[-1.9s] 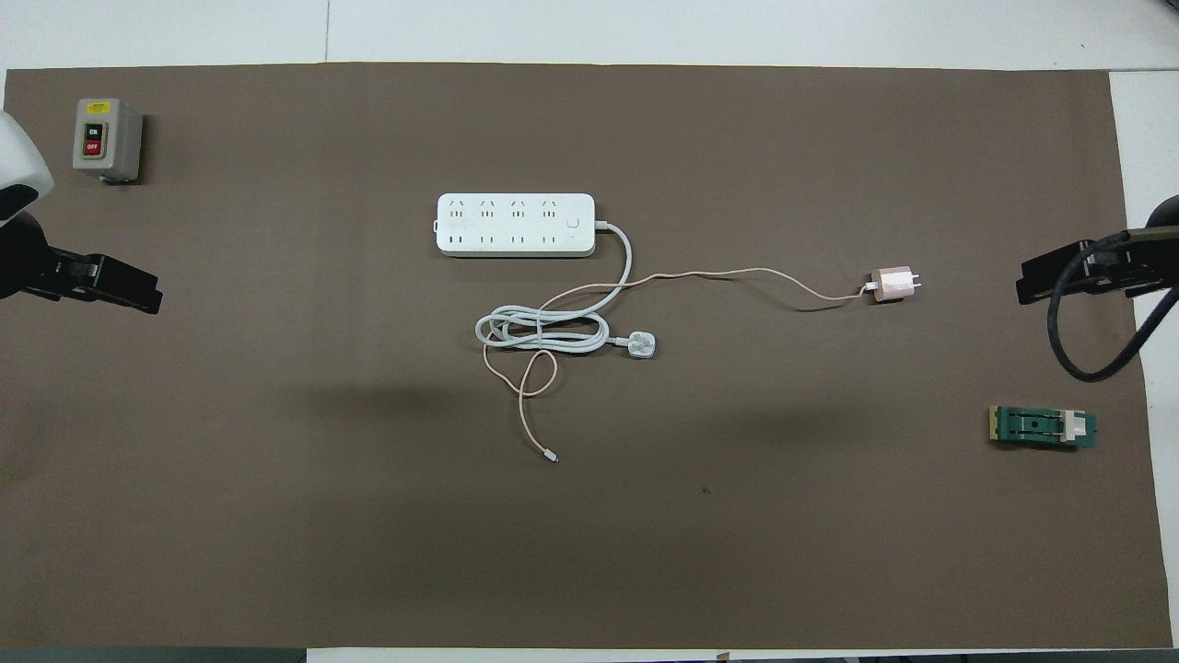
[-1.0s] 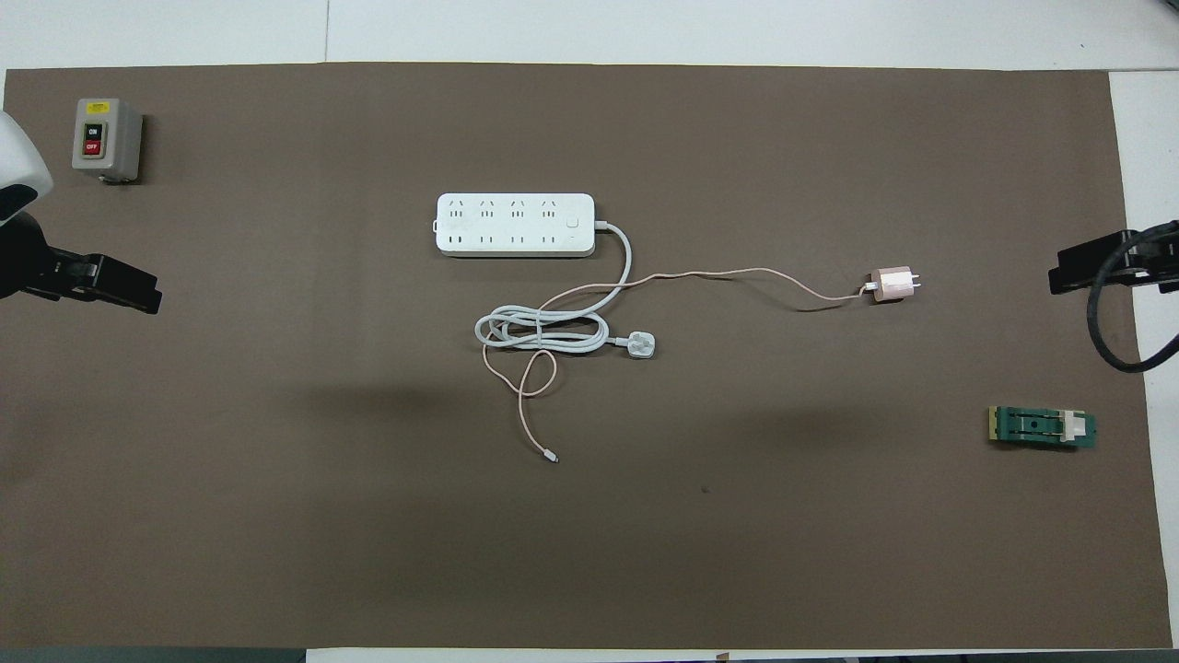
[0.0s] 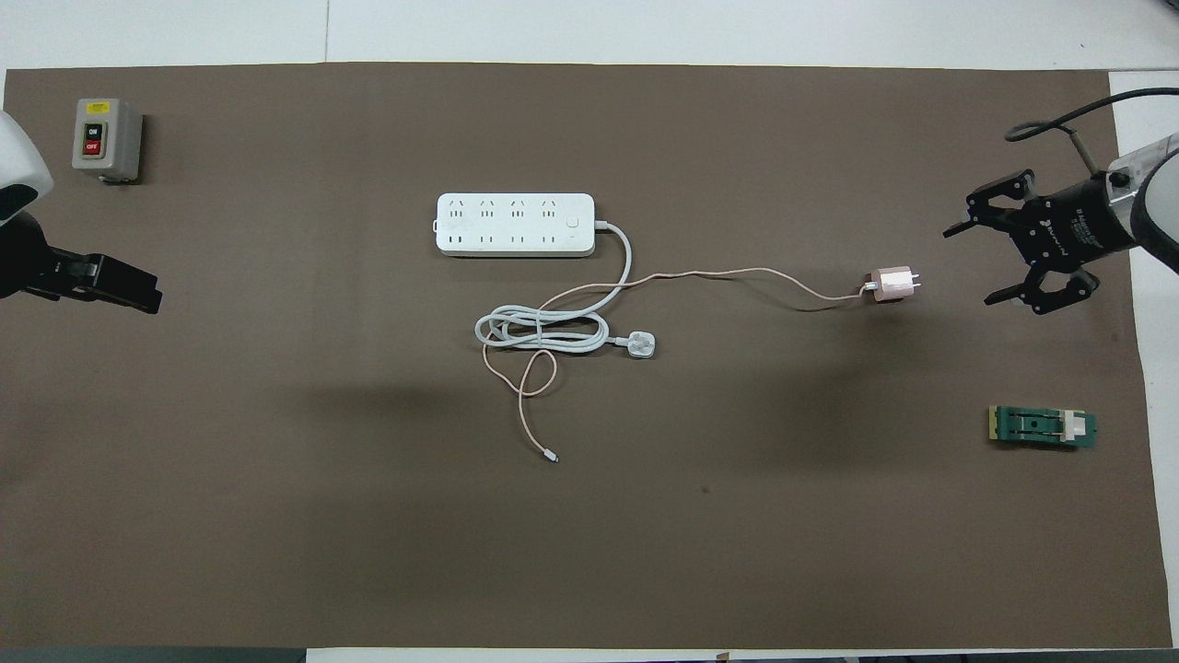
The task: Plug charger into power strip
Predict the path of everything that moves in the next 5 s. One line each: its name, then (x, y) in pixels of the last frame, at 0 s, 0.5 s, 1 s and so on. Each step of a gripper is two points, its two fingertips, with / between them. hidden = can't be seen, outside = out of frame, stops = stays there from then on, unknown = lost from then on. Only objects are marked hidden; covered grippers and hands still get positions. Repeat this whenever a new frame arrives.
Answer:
pink charger with cable: (892, 284) (892, 284) (892, 284) (890, 281) (887, 275) (840, 256) (720, 236) (586, 241) (493, 259) (448, 278) (432, 288)
robot's left gripper: (149, 302)/(56, 290) (149, 302)/(56, 290) (149, 302)/(56, 290) (149, 302)/(56, 290) (148, 301)/(55, 290) (157, 300)/(64, 288) (171, 284)/(94, 281) (226, 265)/(193, 286) (282, 255)/(289, 292) (342, 282)/(362, 310) (375, 289)/(400, 312)
robot's right gripper: (990, 296)/(950, 235) (933, 308)/(908, 249) (918, 308)/(897, 250) (898, 302)/(881, 247) (889, 287)/(880, 256) (845, 276)/(834, 245) (740, 245)/(729, 208) (600, 262)/(591, 221) (500, 282)/(496, 239) (455, 303)/(453, 260) (446, 308)/(444, 264)

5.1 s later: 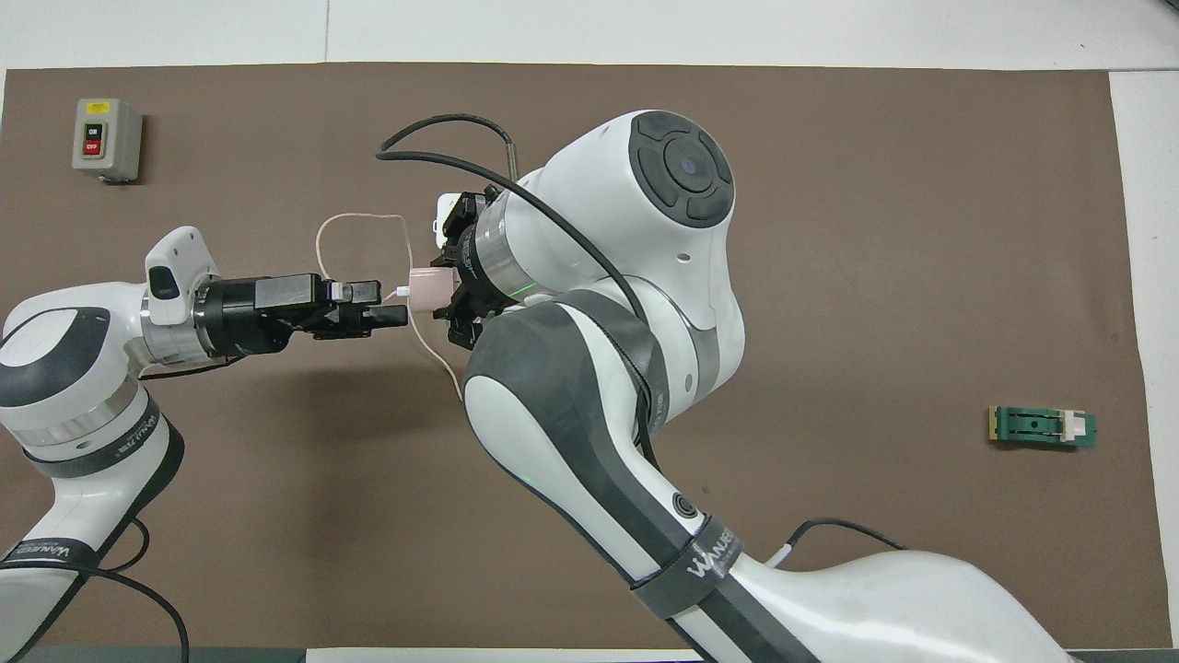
pink charger with cable: (431, 289) (429, 291) (429, 291) (429, 291) (429, 288) (421, 286) (392, 269) (346, 235) (355, 217) (406, 227) (412, 229)
robot's left gripper: (378, 290)/(403, 312) (386, 286)/(411, 300) (411, 292)/(428, 297) (416, 282)/(427, 287) (426, 282)/(432, 285) (422, 274)/(426, 277) (368, 272)/(367, 273) (304, 220)/(293, 221) (357, 205)/(337, 207) (433, 227)/(411, 229) (418, 227)/(396, 226)
robot's right gripper: (445, 310)/(443, 267) (443, 312)/(440, 269) (443, 312)/(440, 269) (443, 312)/(440, 269) (444, 311)/(441, 268) (441, 307)/(439, 260) (490, 279)/(493, 191) (616, 204)/(619, 111) (706, 196)/(685, 105) (809, 201)/(760, 126) (934, 207)/(864, 161)

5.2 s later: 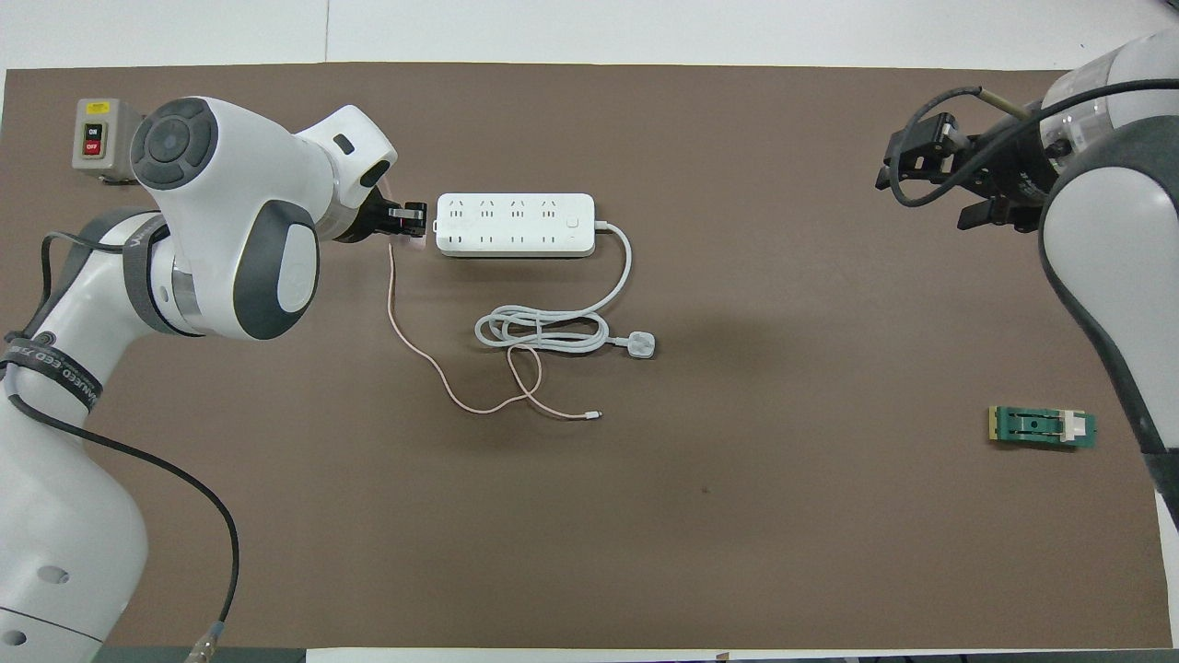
pink charger with cable: (411, 228) (432, 228) (444, 228) hidden hidden hidden hidden hidden hidden hidden hidden
robot's left gripper: (418, 226)/(396, 226) (439, 221)/(418, 213) (450, 216)/(437, 195) (433, 208)/(425, 185) (458, 230)/(452, 208) (461, 241)/(456, 218) stops
robot's right gripper: (960, 217)/(884, 181) (1046, 267)/(957, 257) (1122, 334)/(1019, 336) (1137, 315)/(1029, 320) (1137, 334)/(1030, 339) (1130, 339)/(1024, 343) (1129, 339)/(1023, 343) (1131, 330)/(1025, 334) stops

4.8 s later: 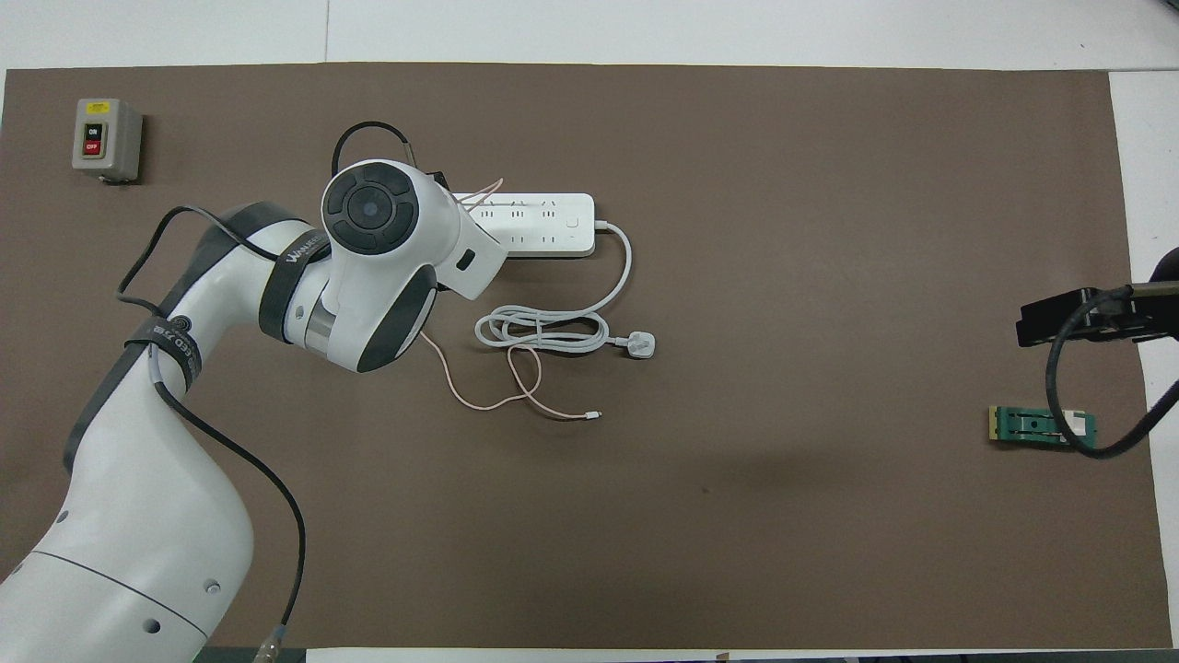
robot's left gripper: (456, 246)/(452, 223) (464, 245)/(461, 222) (460, 243)/(459, 221) (456, 242)/(456, 220) (456, 243)/(456, 221) (455, 243)/(456, 221) (454, 241)/(455, 219) (455, 241)/(457, 219) (456, 240)/(457, 219) (452, 239)/(452, 208) (425, 219)/(421, 152)

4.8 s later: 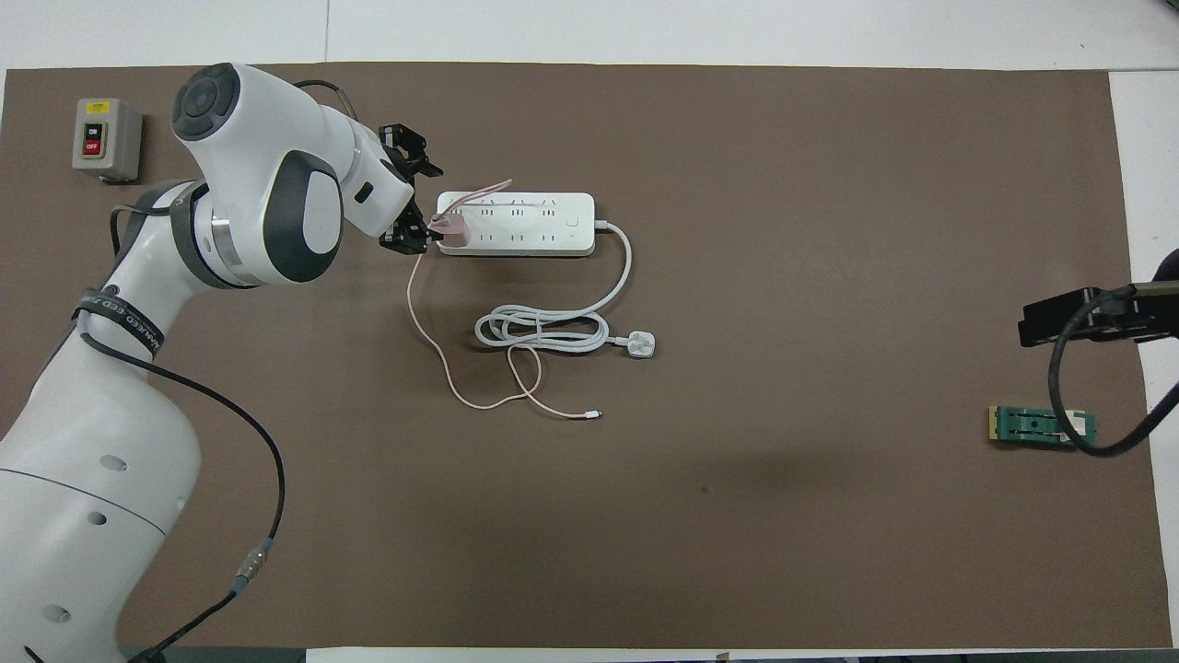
robot's left gripper: (437, 231)/(435, 175) (414, 202)/(404, 133) (376, 188)/(356, 119) (344, 180)/(309, 114) (280, 207)/(221, 156) (219, 238)/(144, 207) (197, 255)/(109, 258) (188, 286)/(97, 293) (113, 282)/(20, 299) (73, 285)/outside (87, 300)/outside

